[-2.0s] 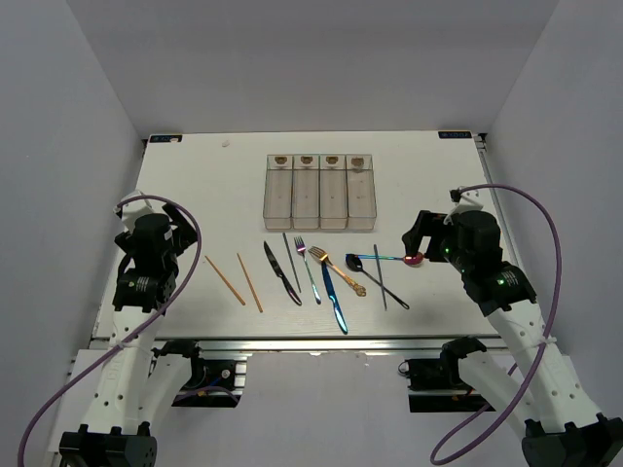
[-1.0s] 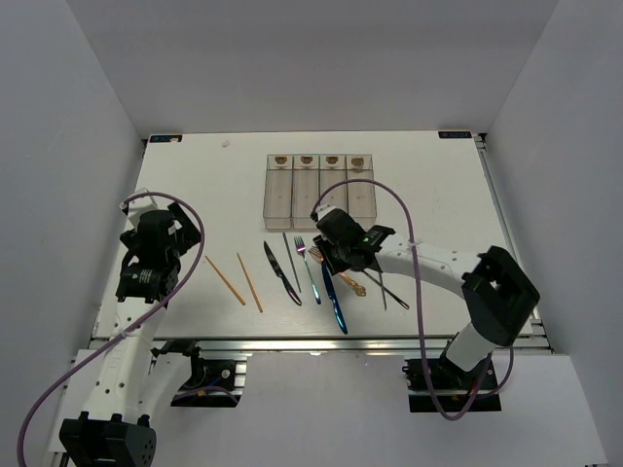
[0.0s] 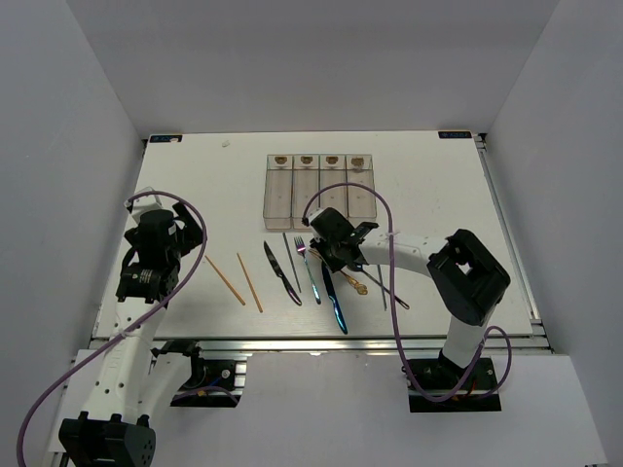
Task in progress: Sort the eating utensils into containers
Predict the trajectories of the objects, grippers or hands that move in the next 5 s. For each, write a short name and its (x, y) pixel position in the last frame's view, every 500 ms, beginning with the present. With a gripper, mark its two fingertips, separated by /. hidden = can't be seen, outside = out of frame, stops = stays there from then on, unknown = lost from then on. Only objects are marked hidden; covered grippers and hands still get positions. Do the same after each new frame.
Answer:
gold fork: (338, 270) (337, 271) (342, 231) (357, 185) (361, 189) (362, 200) stops
iridescent fork: (308, 269) (308, 269) (308, 269) (308, 269) (308, 269) (308, 269) (308, 269) (308, 269) (310, 270) (319, 232) (349, 178)
robot's right gripper: (330, 265)/(334, 262) (332, 266)/(332, 266) (332, 230)/(332, 230) (363, 165)/(363, 165) (361, 176)/(364, 176) (347, 170)/(364, 169) (294, 234)/(307, 229) (299, 257)/(308, 253) (305, 260)/(305, 260) (308, 231)/(308, 231) (350, 163)/(350, 163)

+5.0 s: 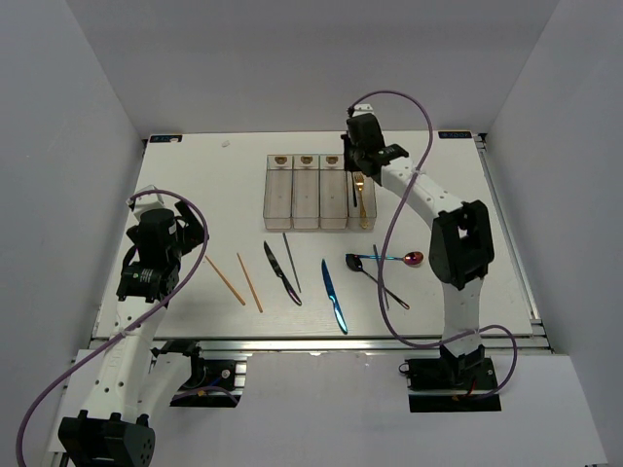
iridescent fork: (352, 173) (359, 191) (359, 195) stops
black spoon: (375, 280) (375, 280) (375, 280) (375, 280) (375, 280) (369, 283) (350, 280) (323, 247) (315, 185) (324, 190) (332, 195)
robot's right gripper: (351, 162)/(351, 162) (359, 178)/(359, 178) (358, 179)/(373, 177) (357, 248)/(372, 242) (363, 273)/(371, 268) (365, 275)/(365, 275) (341, 275)/(341, 275) (314, 241)/(314, 241) (315, 173)/(315, 173) (335, 160)/(335, 160) (331, 165)/(341, 165)

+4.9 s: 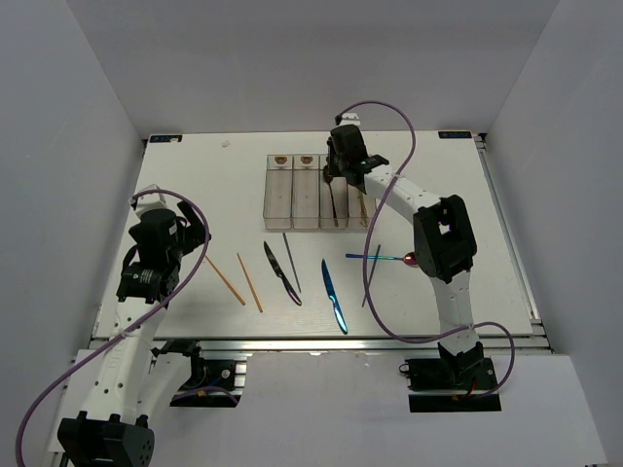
gray chopstick: (371, 275) (371, 275) (371, 275) (371, 275) (371, 275) (369, 274) (365, 269) (339, 228) (311, 183) (312, 188) (311, 195)
robot's right gripper: (332, 165)/(339, 165) (351, 158)/(381, 164) (386, 229)/(405, 243) (373, 244)/(387, 250) (375, 247)/(383, 250) (378, 249)/(378, 249) (373, 242)/(373, 242) (325, 169)/(325, 169) (307, 148)/(307, 148) (306, 159)/(316, 158) (287, 177)/(300, 174)

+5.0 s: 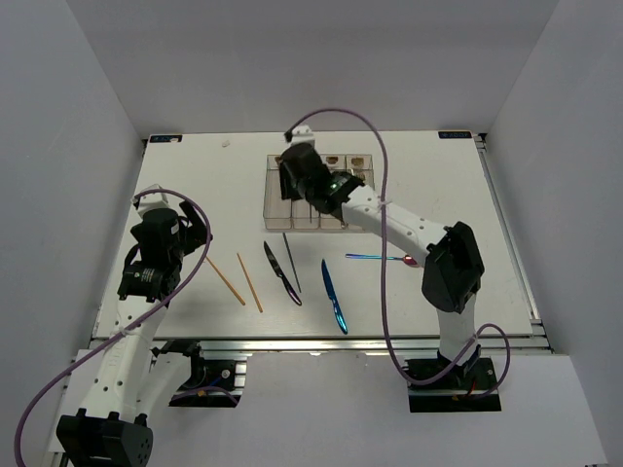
gray chopstick: (292, 263) (292, 263) (298, 267) (304, 271) (303, 256) (311, 197) (309, 185) (298, 197) stops
robot's left gripper: (170, 239)/(202, 225) (170, 240)/(202, 225) (170, 239)/(201, 225) (170, 239)/(201, 224) (170, 239)/(201, 224) (170, 239)/(201, 224) (171, 239)/(202, 225) (179, 243)/(209, 227) (204, 271)/(228, 251) (219, 289)/(235, 274) (227, 294)/(235, 288)
robot's right gripper: (285, 185)/(298, 183) (286, 248)/(297, 244) (288, 245)/(291, 243) (294, 249)/(294, 249) (293, 233)/(293, 233) (312, 156)/(312, 156) (307, 158)/(310, 158) (310, 165)/(324, 164) (333, 238)/(351, 234) stops

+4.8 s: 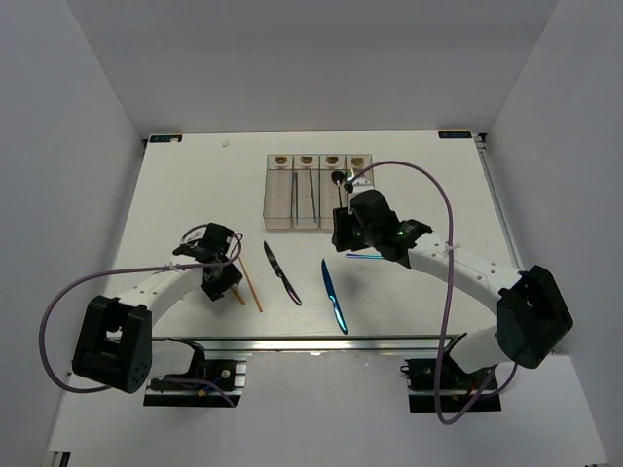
orange chopstick: (225, 280) (226, 279) (222, 267) (237, 214) (287, 172) (310, 184) (310, 197) stops
robot's left gripper: (222, 294)/(236, 283) (232, 291)/(234, 290) (230, 283)/(230, 283) (241, 247)/(241, 247) (290, 173)/(290, 173) (307, 200)/(308, 200) (285, 174)/(314, 172) (228, 228)/(258, 217) (235, 281)/(263, 267) (247, 302)/(261, 295) (263, 295)/(264, 295)
robot's right gripper: (333, 240)/(350, 236) (334, 240)/(350, 236) (326, 243)/(342, 238) (327, 234)/(351, 230) (350, 226)/(377, 226) (356, 229)/(383, 229) (356, 230)/(384, 230) (355, 235)/(382, 234) (354, 238)/(381, 237) stops

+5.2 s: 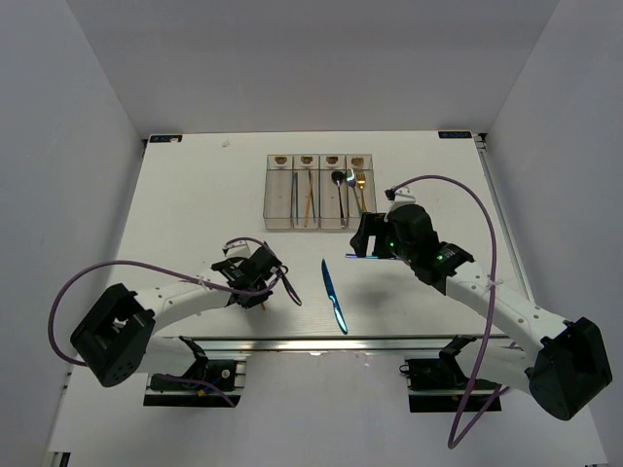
orange chopstick: (252, 280) hidden hidden hidden hidden (299, 199) stops
blue knife: (333, 296) (333, 296) (333, 296) (333, 296) (333, 296) (333, 296) (333, 296) (333, 297) (328, 291) (320, 281) (310, 263)
robot's left gripper: (259, 297)/(259, 297) (250, 271)/(250, 271) (302, 205)/(303, 205) (302, 202)/(303, 202) (298, 200)/(308, 201) (232, 187)/(266, 176) (175, 249)/(209, 237) (173, 246)/(207, 232) stops
robot's right gripper: (352, 241)/(379, 239) (352, 242)/(378, 241) (363, 237)/(389, 239) (363, 237)/(389, 238) (363, 237)/(389, 238) (343, 259)/(369, 256) (332, 297)/(350, 290) (333, 307)/(341, 303) (333, 308)/(336, 307) (332, 303)/(335, 301) (292, 227)/(296, 226)

